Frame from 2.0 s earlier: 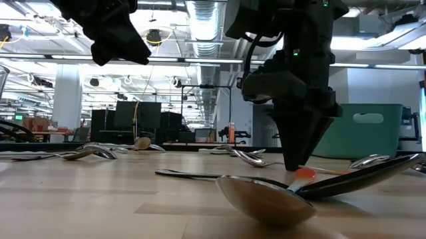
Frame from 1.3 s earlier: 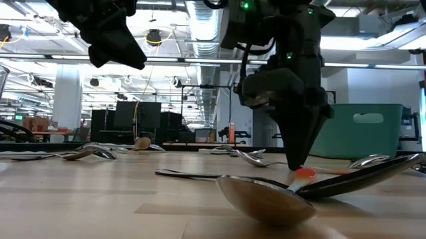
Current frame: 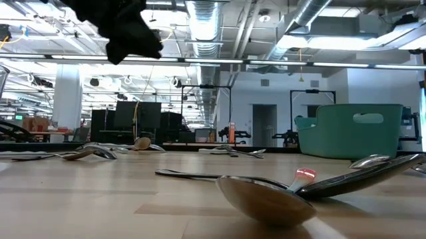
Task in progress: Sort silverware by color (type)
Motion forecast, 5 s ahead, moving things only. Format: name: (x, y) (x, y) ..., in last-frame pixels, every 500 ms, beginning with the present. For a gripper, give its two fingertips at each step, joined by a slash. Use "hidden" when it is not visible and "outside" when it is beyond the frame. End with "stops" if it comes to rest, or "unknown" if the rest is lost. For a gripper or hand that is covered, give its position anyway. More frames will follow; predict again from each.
silver utensil with pale handle: (232, 151) (232, 151) (232, 151) (232, 151) (232, 151) (232, 151) (234, 150) (246, 143) (249, 141) (252, 138) hidden
dark metal spoon: (241, 153) (241, 153) (241, 153) (241, 153) (241, 153) (241, 153) (244, 152) (257, 151) (265, 150) (273, 149) (256, 150)
robot's left gripper: (161, 57)/(162, 50) (177, 16)/(176, 5) (180, 21)/(179, 12) (176, 36)/(178, 19) (133, 68)/(142, 60) (135, 104)/(147, 97) (166, 95)/(174, 87) (171, 99)/(178, 91) stops
robot's right gripper: outside outside outside (330, 82)/(335, 85) (248, 79)/(256, 89) (240, 86)/(248, 95) (250, 135)/(257, 137) (262, 156)/(270, 156) (254, 153)/(257, 154) (277, 129)/(277, 129) (310, 85)/(310, 85)

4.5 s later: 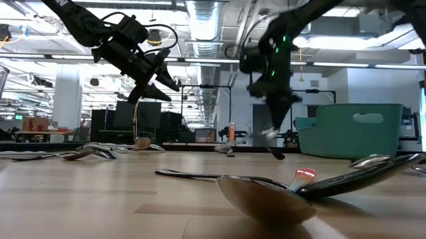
dark metal spoon: (273, 149) (256, 150) (239, 152) (229, 153) (229, 153) (229, 153) (229, 153) (230, 153) (232, 153) (231, 143) (213, 83)
robot's left gripper: (172, 100)/(179, 91) (171, 101)/(178, 92) (169, 105)/(176, 96) (171, 103)/(177, 94) (190, 81)/(193, 71) (190, 55)/(192, 44) (175, 58)/(178, 48) (166, 72)/(171, 63) (162, 76)/(168, 67) (162, 77)/(168, 68) (169, 68)/(174, 58)
robot's right gripper: (277, 129)/(277, 129) (310, 85)/(310, 85) (350, 86)/(350, 86) (357, 106)/(362, 104) (265, 81)/(271, 85) (223, 109)/(228, 112) (217, 145)/(221, 146) (217, 151)/(219, 152) (224, 153)/(225, 153) (228, 167)/(228, 167) (203, 87)/(203, 88)

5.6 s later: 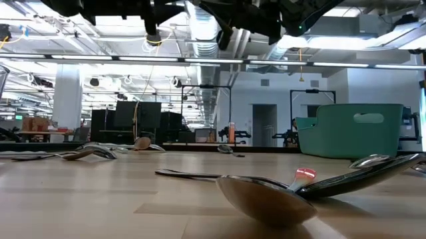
robot's left gripper: (184, 9)/outside outside outside (136, 17)/(136, 17) outside outside outside (78, 49)/(88, 36) (86, 58)/(95, 46) (96, 64)/(104, 54) (100, 68)/(108, 59)
robot's right gripper: outside/(201, 1) outside outside (205, 26)/(204, 38) (207, 48)/(208, 58) (209, 62)/(212, 72) (229, 105)/(236, 110) (236, 140)/(243, 141) (226, 146)/(233, 147) (227, 147)/(234, 149) (228, 143)/(236, 146)

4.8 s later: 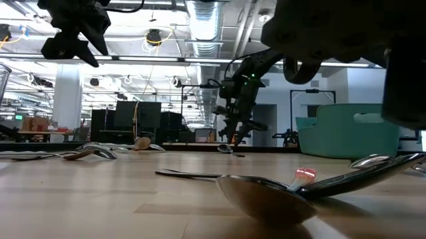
shiny spoon with dark handle: (229, 151) (229, 151) (231, 152) (236, 151) (238, 151) (238, 151) (238, 151) (239, 151) (241, 151) (236, 136) (229, 114)
spoon with red-tipped handle: (269, 197) (283, 202) (278, 202) (290, 202) (291, 202) (281, 202) stops
long steel fork: (306, 181) (321, 177) (269, 182) (241, 179) stops
robot's left gripper: (98, 67)/(106, 57) (107, 67)/(115, 57) (109, 67)/(117, 57) (119, 68)/(126, 60) (177, 91)/(182, 83) (205, 121)/(211, 116) (221, 138)/(227, 134) (215, 148)/(222, 144) (218, 151)/(223, 148) (220, 148)/(220, 148) (205, 112)/(205, 112)
robot's right gripper: (229, 144)/(236, 147) (226, 150)/(235, 154) (224, 151)/(229, 154) (225, 148)/(225, 148) (248, 100)/(248, 100) (269, 93)/(269, 94) (272, 91)/(275, 94) (269, 88)/(278, 95) (271, 88)/(281, 95) (270, 86)/(280, 94) (253, 78)/(259, 86)

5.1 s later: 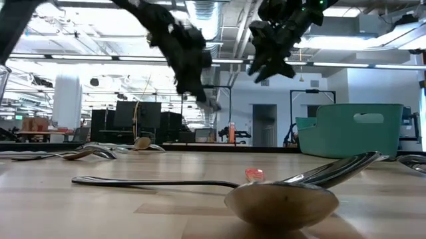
shiny spoon with dark handle: (228, 111) (225, 63) (223, 57) (221, 52) (222, 53) (223, 49) (220, 43) (222, 40) (218, 34) (216, 16) (204, 2)
robot's left gripper: (205, 101)/(205, 101) (198, 53)/(198, 53) (194, 38)/(194, 38) (194, 35)/(194, 35) (195, 36)/(195, 36) (201, 22)/(201, 22) (201, 20)/(201, 20) (203, 16)/(203, 16) (195, 14)/(196, 11) outside outside
robot's right gripper: (248, 75)/(255, 83) (233, 51)/(236, 63) (234, 56)/(234, 57) (230, 51)/(231, 54) (225, 38)/(226, 50) (224, 45)/(225, 51) (221, 40)/(223, 47) (224, 45)/(225, 49) (221, 42)/(221, 43) (211, 1)/(211, 2) outside

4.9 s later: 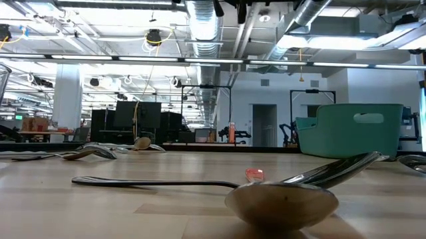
shiny spoon with dark handle: (214, 1) (162, 7) (109, 12) (57, 18) (12, 14) hidden hidden hidden hidden hidden hidden
steel fork: (70, 155) (70, 155) (70, 155) (70, 155) (70, 155) (70, 155) (70, 155) (70, 155) (70, 155) (73, 155) (89, 154)
curved silver fork: (96, 151) (96, 151) (96, 151) (96, 151) (96, 151) (96, 151) (96, 151) (96, 151) (96, 151) (98, 151) (112, 146)
robot's left gripper: outside outside (162, 12)/(162, 12) (88, 18)/(88, 18) outside outside (59, 13)/outside (102, 96)/(99, 94) (81, 138)/(74, 137) (89, 154)/(81, 154) (101, 158)/(96, 158)
robot's right gripper: outside outside (213, 16)/(216, 26) (210, 9)/(212, 18) (212, 10)/(213, 20) (213, 18)/(215, 28) (213, 16)/(215, 28) (211, 10)/(213, 22) (212, 20)/(215, 30) (214, 24)/(217, 34) (215, 26)/(218, 35)

